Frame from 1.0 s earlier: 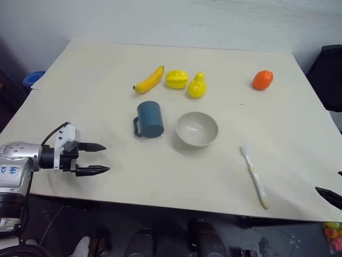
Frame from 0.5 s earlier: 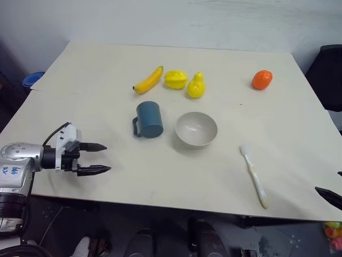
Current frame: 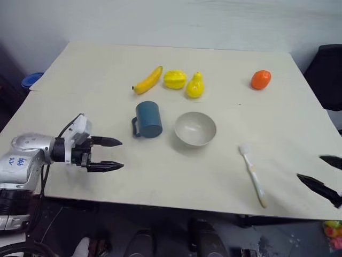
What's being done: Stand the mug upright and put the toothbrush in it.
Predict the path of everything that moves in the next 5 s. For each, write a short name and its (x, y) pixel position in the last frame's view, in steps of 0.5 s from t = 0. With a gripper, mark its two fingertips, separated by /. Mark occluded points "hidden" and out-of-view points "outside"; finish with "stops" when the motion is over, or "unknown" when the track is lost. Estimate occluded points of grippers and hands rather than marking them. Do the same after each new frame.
beige bowl: (196, 130) (196, 130) (196, 130) (233, 119) (301, 136) (331, 179) (330, 183) (339, 190) (337, 188) (341, 193) (341, 193)
blue mug: (149, 119) (148, 119) (148, 118) (150, 118) (150, 119) (143, 120) (145, 119) (154, 118) (155, 117) (158, 118) (159, 124)
white toothbrush: (254, 176) (254, 176) (254, 176) (257, 178) (255, 177) (249, 172) (252, 174) (259, 178) (257, 176) (262, 179) (262, 179)
left gripper: (122, 143)/(124, 165) (130, 140)/(129, 166) (134, 137)/(132, 164) (147, 133)/(146, 161) (173, 132)/(169, 161) (172, 127)/(169, 153) (143, 112)/(147, 128) (139, 122)/(136, 125) (145, 122)/(143, 124) (152, 119)/(151, 121) (151, 123)/(150, 125)
right gripper: (297, 174)/(319, 156) (227, 156)/(238, 140) (191, 151)/(195, 139) (216, 137)/(220, 134) (278, 147)/(282, 144) (302, 159)/(315, 150) (269, 126)/(295, 105) (225, 148)/(242, 123) (225, 153)/(243, 128) (224, 150)/(244, 126) (225, 154)/(245, 130)

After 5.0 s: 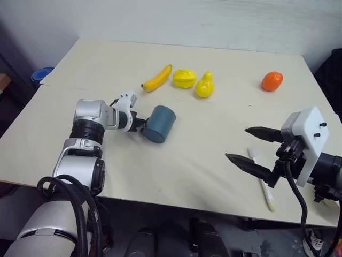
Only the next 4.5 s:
beige bowl: (341, 193) hidden (341, 192) (341, 192) (340, 189) (334, 183) (334, 183) (329, 180) (333, 182) (330, 179)
blue mug: (159, 124) (193, 103) (198, 126) (185, 138) (184, 137) (177, 137) (177, 137) (173, 137) (175, 137) (172, 137)
white toothbrush: (262, 179) (264, 179) (264, 179) (264, 179) (261, 178) (255, 176) (254, 176) (231, 86) (167, 84) (167, 121)
left gripper: (151, 123)/(150, 125) (184, 90)/(185, 93) (185, 109)/(186, 111) (168, 116)/(174, 129) (141, 124)/(146, 142) (144, 122)/(140, 145) (147, 122)/(143, 145) (138, 102)/(138, 123) (134, 100)/(135, 119) (136, 100)/(137, 119)
right gripper: (225, 154)/(245, 130) (231, 160)/(253, 139) (230, 160)/(253, 140) (232, 158)/(255, 140) (245, 156)/(271, 150) (241, 169)/(262, 164) (244, 168)/(253, 165) (224, 79)/(231, 76) (161, 79)/(167, 76) (153, 97)/(167, 92)

